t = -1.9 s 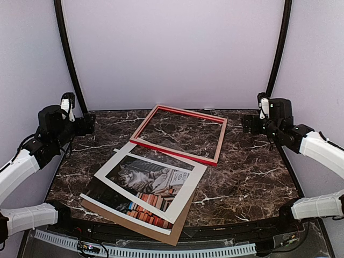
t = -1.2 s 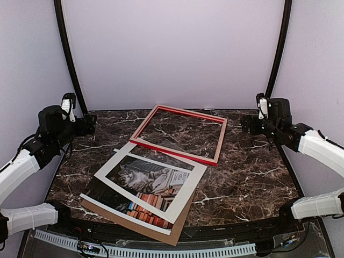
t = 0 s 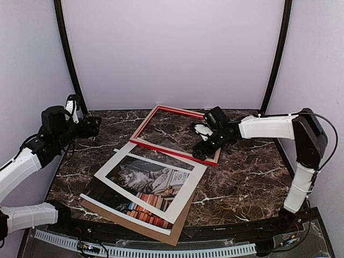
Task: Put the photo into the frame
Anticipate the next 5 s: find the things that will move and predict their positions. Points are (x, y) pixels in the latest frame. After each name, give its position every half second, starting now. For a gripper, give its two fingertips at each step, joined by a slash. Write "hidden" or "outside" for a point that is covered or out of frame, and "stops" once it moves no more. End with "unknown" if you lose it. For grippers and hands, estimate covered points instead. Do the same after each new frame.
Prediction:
red wooden picture frame: (183, 131) (183, 131) (211, 138) (237, 146) (236, 148) stops
clear acrylic sheet: (176, 182) (176, 182) (172, 181) (169, 181) (169, 181) (169, 181) (169, 181) (169, 181) (165, 182) (160, 183) (156, 184)
white mat border: (152, 173) (152, 173) (152, 173) (152, 173) (152, 173) (152, 173) (152, 173) (152, 173) (149, 173) (145, 174) (142, 174)
robot's left gripper: (82, 120)/(101, 119) (85, 120)/(103, 119) (87, 121)/(105, 120) (91, 124)/(109, 124) (99, 135)/(118, 133) (110, 158)/(128, 156) (121, 174)/(138, 169) (129, 180)/(144, 174) (129, 184)/(143, 175) (120, 180)/(134, 171) (113, 176)/(128, 166)
robot's right gripper: (194, 156)/(208, 145) (194, 164)/(201, 157) (210, 171)/(214, 168) (222, 179)/(227, 177) (217, 181)/(223, 180) (201, 170)/(215, 166) (184, 167)/(199, 161) (186, 166)/(201, 160) (183, 164)/(197, 162) (180, 165)/(191, 165) (177, 166)/(186, 167)

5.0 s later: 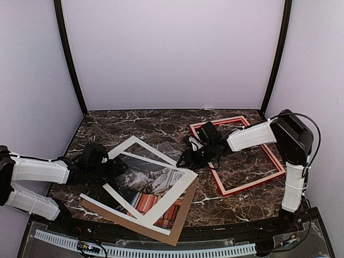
clear acrylic sheet: (156, 184) (156, 184) (156, 184) (157, 182) (159, 179) (164, 167) (168, 153) (168, 142) (170, 142) (171, 143) (166, 142)
robot's left gripper: (113, 176)/(128, 166) (112, 182)/(126, 172) (117, 182)/(129, 171) (118, 181)/(130, 170) (119, 180)/(130, 169) (117, 170)/(129, 164) (122, 158)/(134, 157) (130, 153)/(139, 155) (137, 150)/(140, 152) (138, 148)/(139, 149) (140, 145)/(140, 145)
robot's right gripper: (177, 166)/(186, 167) (174, 163)/(184, 164) (177, 161)/(184, 163) (179, 159)/(184, 160) (180, 161)/(182, 161) (190, 146)/(190, 146) (192, 131)/(192, 131) (198, 119)/(198, 119) (205, 119)/(205, 119) (205, 122)/(205, 122) (205, 125)/(205, 125)

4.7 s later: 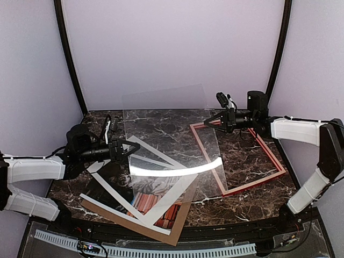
red wooden picture frame: (234, 149) (234, 149) (234, 149) (234, 149) (233, 149) (228, 152) (220, 156) (212, 159) stops
clear acrylic sheet: (170, 144) (162, 141) (155, 139) (140, 126) (135, 118) (133, 117) (133, 117) (138, 115) (152, 113) (167, 115) (185, 123)
white mat border: (142, 174) (142, 174) (142, 174) (142, 174) (142, 174) (141, 174) (132, 175) (121, 176) stops
cat and books photo: (140, 185) (140, 185) (140, 185) (140, 185) (140, 185) (139, 186) (132, 187) (122, 189) stops
brown backing board: (143, 193) (143, 193) (143, 193) (143, 193) (143, 193) (142, 193) (135, 194) (126, 195) stops
robot's left gripper: (139, 146)/(139, 146) (141, 146)/(141, 146) (134, 141)/(134, 141) (120, 126)/(120, 126) (116, 117)/(116, 117) (115, 117)/(115, 117) (113, 116)/(113, 116) (119, 114)/(119, 114) (131, 107)/(131, 107) (144, 107)/(144, 107) (160, 115)/(160, 115)
robot's right gripper: (205, 124)/(205, 124) (205, 125)/(205, 126) (204, 132)/(209, 138) (208, 150)/(221, 153) (199, 170)/(214, 170) (192, 175)/(207, 174) (180, 177)/(196, 178) (172, 167)/(189, 167) (226, 150)/(243, 152) (242, 162)/(252, 163) (242, 166)/(248, 168)

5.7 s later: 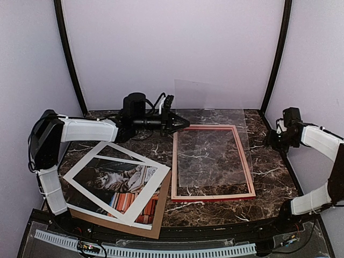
clear acrylic sheet: (212, 135) (211, 149) (211, 156) (211, 157) (211, 157) (210, 158) (210, 158) (210, 158) stops
robot's left gripper: (189, 124)/(189, 124) (193, 145)/(193, 145) (190, 146)/(190, 145) (190, 148)/(190, 147) (189, 148)/(189, 147) (187, 148)/(187, 148) (187, 149)/(188, 148) (187, 150)/(188, 149) (189, 149)/(189, 148) (190, 147)/(190, 147) (189, 152)/(190, 152)
robot's right gripper: (262, 143)/(273, 147) (256, 146)/(266, 151) (248, 150)/(258, 154) (247, 151)/(257, 155) (246, 151)/(256, 155) (246, 151)/(256, 155) (245, 152)/(255, 156) (243, 154)/(253, 158) stops

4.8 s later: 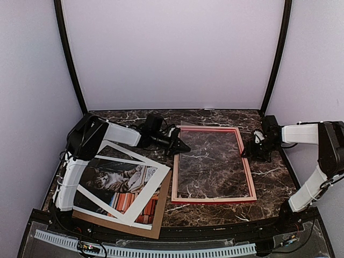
robot's left gripper: (190, 151)/(190, 151) (188, 153)/(191, 150) (186, 156)/(193, 149) (185, 156)/(193, 148) (181, 155)/(191, 147) (176, 149)/(188, 144) (151, 145)/(167, 143) (108, 162)/(126, 159) (100, 178)/(118, 173) (98, 182)/(112, 174) (93, 199)/(108, 189)
robot's right gripper: (241, 155)/(251, 159) (241, 155)/(252, 159) (236, 150)/(247, 153) (208, 150)/(219, 152) (203, 156)/(213, 158) (203, 158)/(214, 160) (199, 156)/(211, 156) (164, 150)/(176, 148) (149, 160)/(160, 157) (148, 163)/(159, 160) (147, 164)/(158, 161)

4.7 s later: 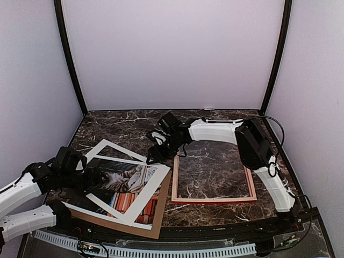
white mat border: (116, 176) (116, 176) (118, 171) (119, 169) (118, 169) (120, 167) (128, 157) (153, 149) (190, 149) (194, 154) (193, 153)
robot's left gripper: (95, 190)/(109, 180) (93, 201)/(108, 191) (97, 197)/(111, 187) (99, 196)/(113, 185) (100, 195)/(114, 185) (97, 192)/(113, 183) (95, 168)/(112, 161) (101, 153)/(119, 148) (121, 154)/(138, 150) (148, 160)/(160, 152) (160, 161)/(167, 153)
robot's right gripper: (148, 164)/(158, 161) (147, 165)/(157, 162) (147, 164)/(155, 163) (148, 160)/(155, 159) (151, 165)/(155, 163) (155, 164)/(158, 162) (160, 152)/(163, 150) (194, 143)/(197, 142) (234, 159)/(237, 159) (234, 168)/(237, 168) (232, 169)/(235, 169)

